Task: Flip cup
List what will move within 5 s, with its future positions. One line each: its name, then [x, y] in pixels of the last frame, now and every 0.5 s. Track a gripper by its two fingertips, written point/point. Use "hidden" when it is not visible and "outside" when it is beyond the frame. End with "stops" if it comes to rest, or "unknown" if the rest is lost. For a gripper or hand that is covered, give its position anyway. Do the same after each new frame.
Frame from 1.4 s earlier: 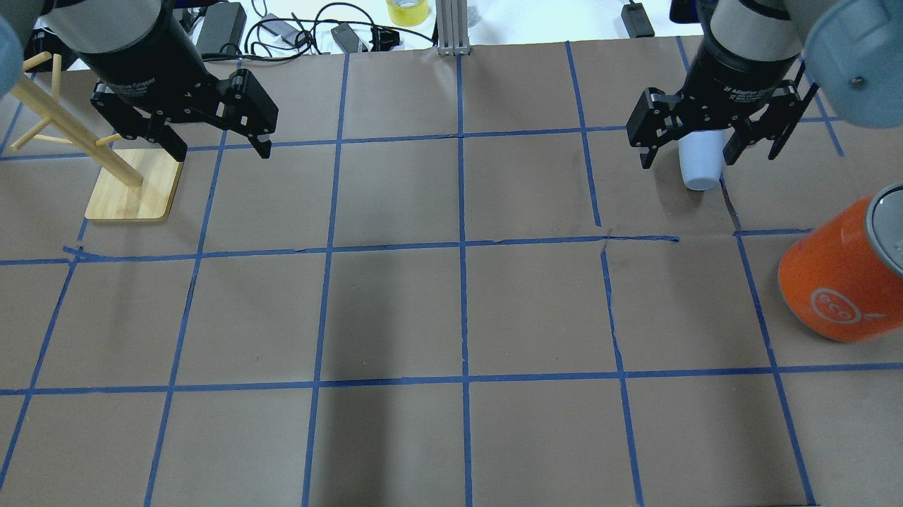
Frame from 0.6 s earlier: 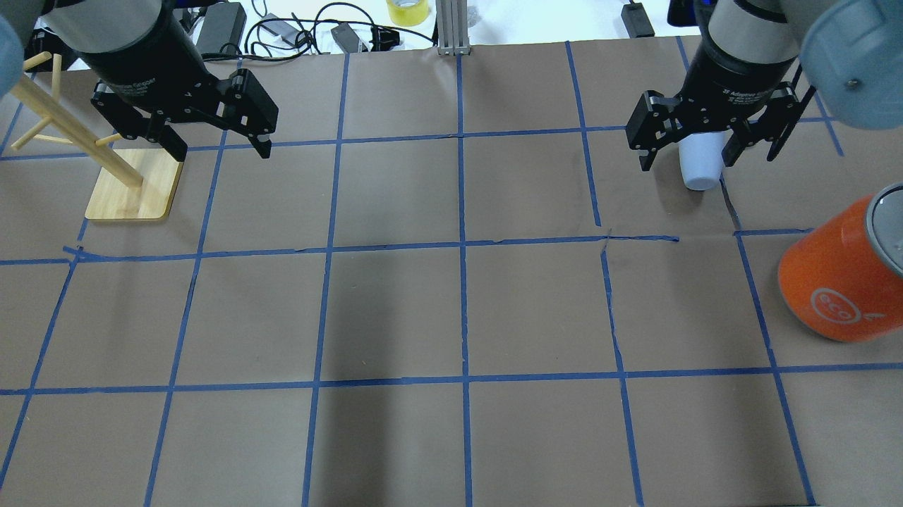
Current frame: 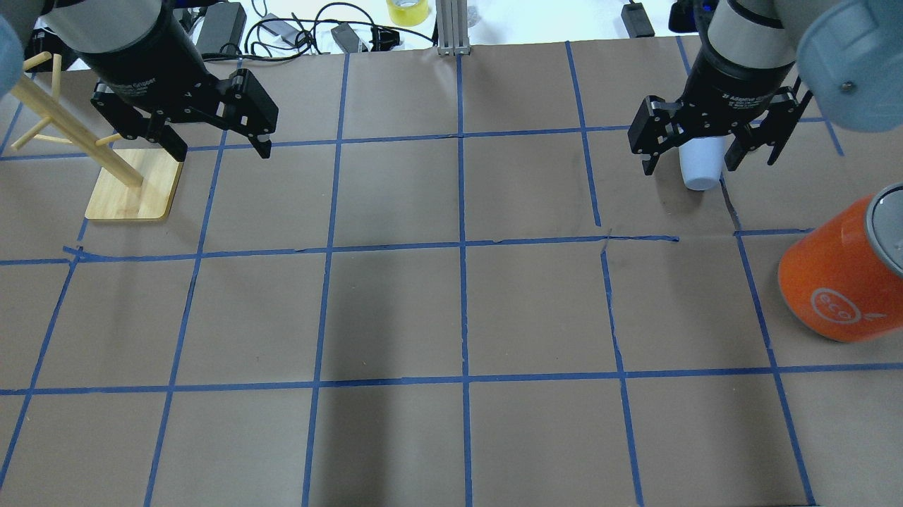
light blue cup: [701, 156] [701, 156] [701, 156] [701, 156] [701, 156] [701, 156] [701, 156] [699, 156] [679, 153] [604, 142] [536, 141]
robot's right gripper: [650, 168]/[726, 165] [662, 152]/[737, 151] [696, 124]/[761, 129] [683, 135]/[739, 141] [677, 144]/[729, 149] [676, 148]/[727, 153] [675, 148]/[724, 153] [672, 152]/[719, 158] [674, 148]/[714, 153] [607, 130]/[646, 117] [503, 157]/[530, 128]

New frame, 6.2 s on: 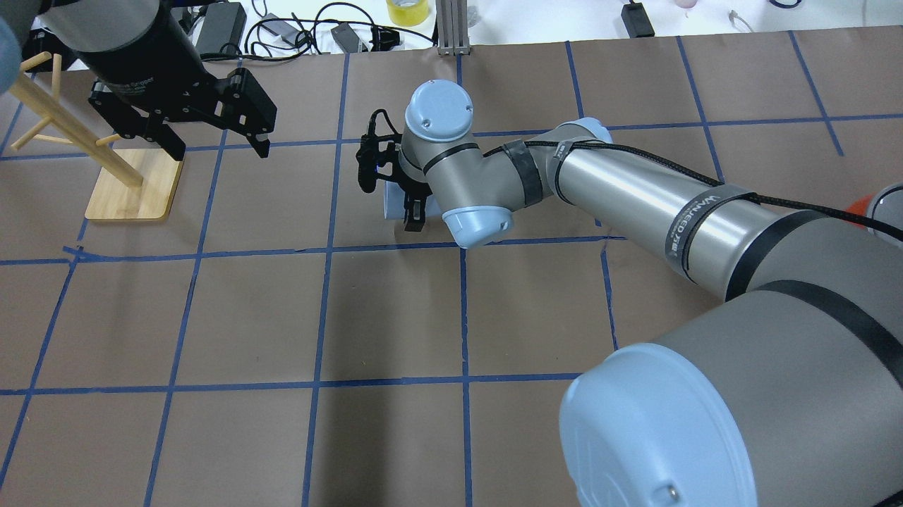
robot's left gripper: [186, 155]/[263, 151] [186, 155]/[263, 151] [186, 155]/[263, 151] [186, 155]/[262, 151] [177, 157]/[252, 154] [213, 170]/[272, 161] [281, 180]/[325, 166] [326, 182]/[360, 165] [354, 189]/[382, 170] [375, 193]/[400, 173] [393, 199]/[416, 180]
robot's right gripper: [410, 220]/[412, 183] [407, 227]/[409, 191] [406, 228]/[408, 184] [403, 200]/[419, 155] [475, 166]/[523, 138] [590, 144]/[655, 131] [623, 160]/[696, 154] [652, 157]/[726, 154] [644, 147]/[718, 147] [643, 144]/[717, 143] [629, 151]/[703, 149]

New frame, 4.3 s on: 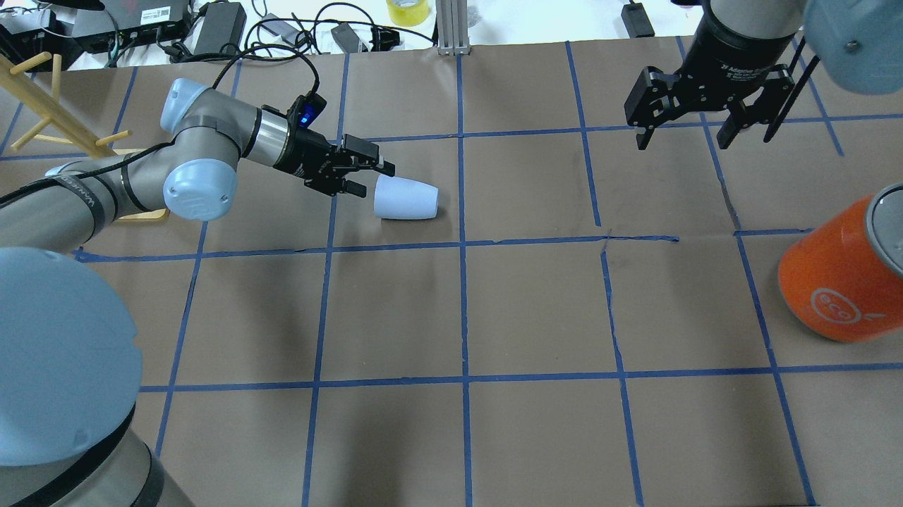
light blue cup: [406, 200] [406, 200] [411, 198] [404, 189] [362, 169] [293, 161] [260, 160] stops
robot's left gripper: [368, 192]/[394, 171] [385, 198]/[409, 178] [404, 194]/[418, 182] [409, 178]/[410, 176] [378, 153]/[380, 151] [310, 153]/[313, 153] [279, 157]/[282, 158] [279, 164]/[281, 165] [272, 166]/[279, 167] [238, 144]/[282, 151] [202, 128]/[261, 132]
robot's right gripper: [643, 144]/[717, 143] [635, 147]/[710, 146] [628, 154]/[702, 151] stops

